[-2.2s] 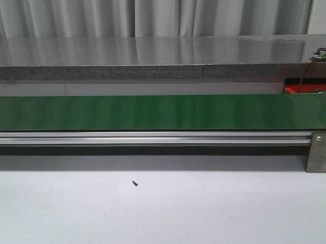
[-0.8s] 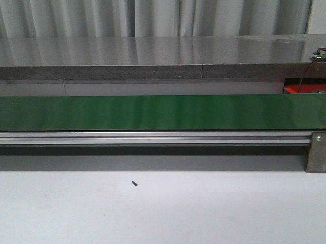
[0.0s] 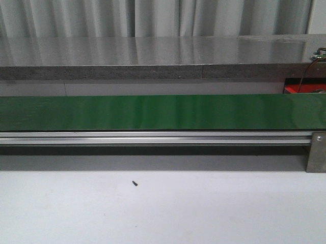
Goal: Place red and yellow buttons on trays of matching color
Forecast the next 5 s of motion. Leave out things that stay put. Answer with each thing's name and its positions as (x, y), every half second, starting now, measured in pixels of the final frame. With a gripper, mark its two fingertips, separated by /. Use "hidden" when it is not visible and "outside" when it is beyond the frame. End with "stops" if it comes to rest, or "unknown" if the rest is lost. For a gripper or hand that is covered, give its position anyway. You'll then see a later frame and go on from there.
yellow push button with yellow tab: hidden hidden hidden hidden (8, 102) (24, 100) (40, 98) (58, 97) (77, 96) (97, 96) (118, 96)

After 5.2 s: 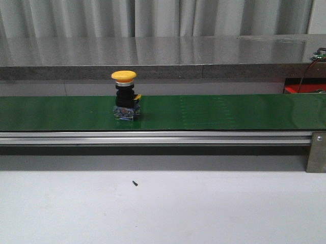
yellow push button with yellow tab: (126, 96) (147, 96) (167, 96) (188, 95) (209, 95) (232, 95) (254, 95) (277, 94) (307, 89) hidden hidden
yellow push button: hidden hidden hidden (2, 99) (11, 95) (28, 92) (47, 92) (66, 91) (85, 91) (105, 91) (126, 91)
robot's right gripper: outside outside outside outside outside outside (317, 38)/outside (269, 72)/(303, 73) (279, 92)/(297, 92) outside outside

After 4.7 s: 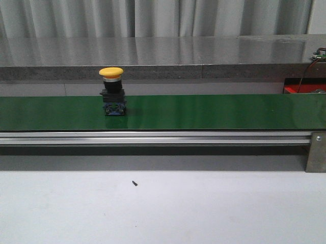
yellow push button: (113, 91) (134, 91) (154, 91) (174, 91) (194, 90) (215, 90) (233, 91) (241, 93) hidden hidden hidden
robot's right gripper: outside outside outside outside (276, 56)/(302, 55) (225, 71)/(247, 69) (224, 83)/(238, 82) (269, 65)/(285, 65) outside outside outside

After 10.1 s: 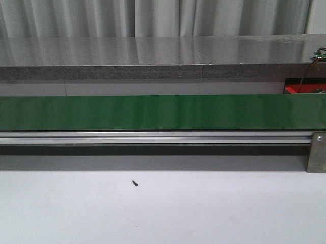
red push button: hidden hidden hidden hidden hidden hidden hidden (8, 91) (22, 91) (40, 90) (58, 90)

